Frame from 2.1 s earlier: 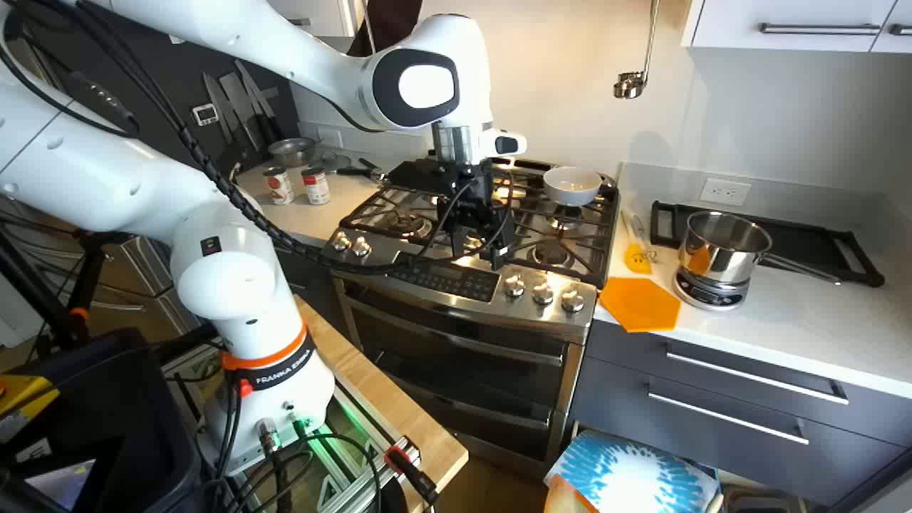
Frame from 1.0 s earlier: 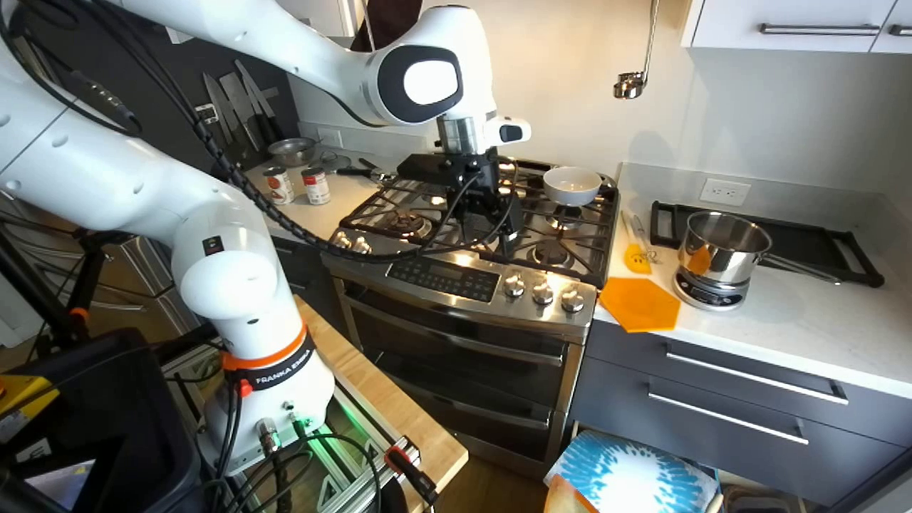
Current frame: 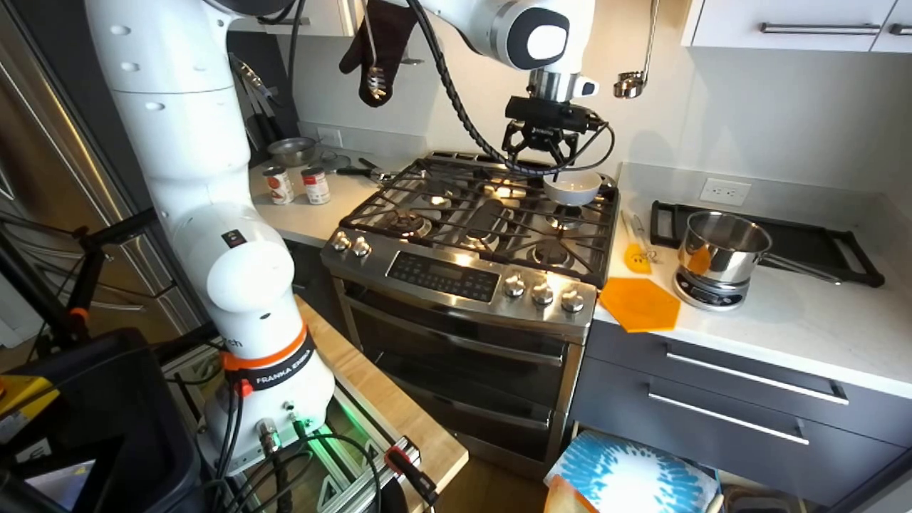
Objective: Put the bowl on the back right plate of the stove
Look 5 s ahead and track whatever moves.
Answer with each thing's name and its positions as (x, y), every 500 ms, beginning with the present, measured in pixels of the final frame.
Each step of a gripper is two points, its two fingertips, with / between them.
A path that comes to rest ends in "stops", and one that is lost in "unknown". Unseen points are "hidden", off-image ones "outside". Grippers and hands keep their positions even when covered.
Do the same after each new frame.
gripper: (556, 181)/(516, 173) (558, 181)/(519, 173) (575, 189)/(539, 188) (566, 182)/(536, 185) (578, 175)/(552, 187) (567, 175)/(545, 190) (558, 182)/(549, 187) (548, 189)/(546, 190) (553, 186)/(543, 189) (558, 187)/(542, 192) (550, 193)/(549, 194)

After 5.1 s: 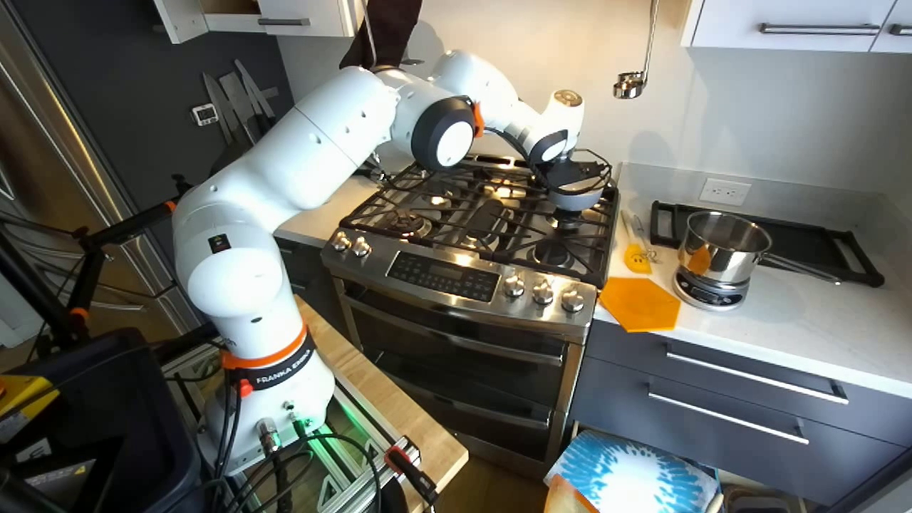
white bowl: (576, 190) (559, 179) (559, 170) (558, 172) (546, 180) (551, 188) (560, 199) (556, 206) (555, 214) (569, 229) (565, 225)
gripper: (550, 193)/(549, 194) (537, 187)/(535, 187) (537, 172)/(535, 172) (532, 179)/(530, 179) (512, 180)/(510, 181) (521, 194)/(519, 194) (527, 201)/(524, 201) (531, 203)/(529, 203) (525, 208)/(522, 208) (539, 224)/(537, 224) (534, 221)/(532, 222)

